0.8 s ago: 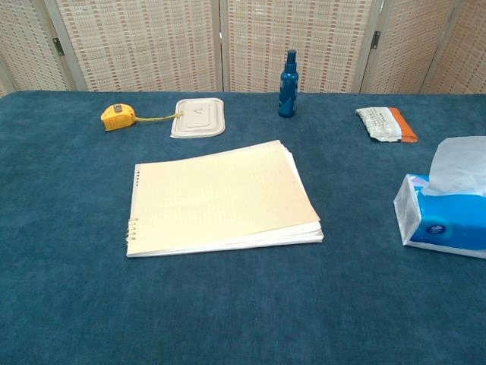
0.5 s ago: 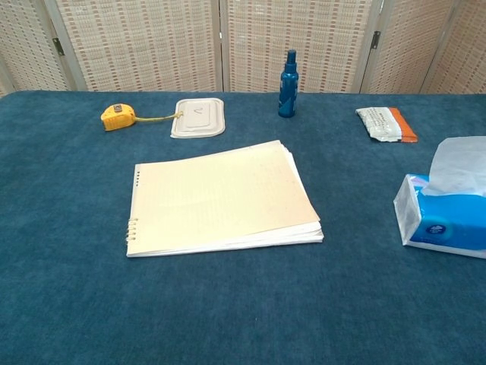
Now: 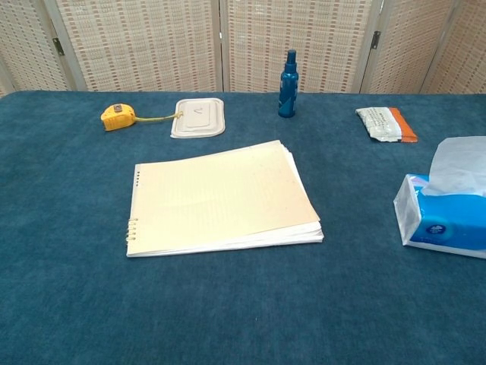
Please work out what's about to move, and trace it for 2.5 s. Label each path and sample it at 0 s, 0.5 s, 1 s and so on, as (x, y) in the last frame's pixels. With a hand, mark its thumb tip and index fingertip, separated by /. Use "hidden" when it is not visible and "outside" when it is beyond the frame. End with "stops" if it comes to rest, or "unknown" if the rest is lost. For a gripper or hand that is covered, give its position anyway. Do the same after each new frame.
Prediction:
white tissue sheet: (463, 167) (463, 167) (463, 167) (465, 160) (468, 100) (474, 159)
right robot hand: outside (484, 137)/(475, 106) (448, 162)/(436, 140) (469, 127)/(469, 124) outside outside

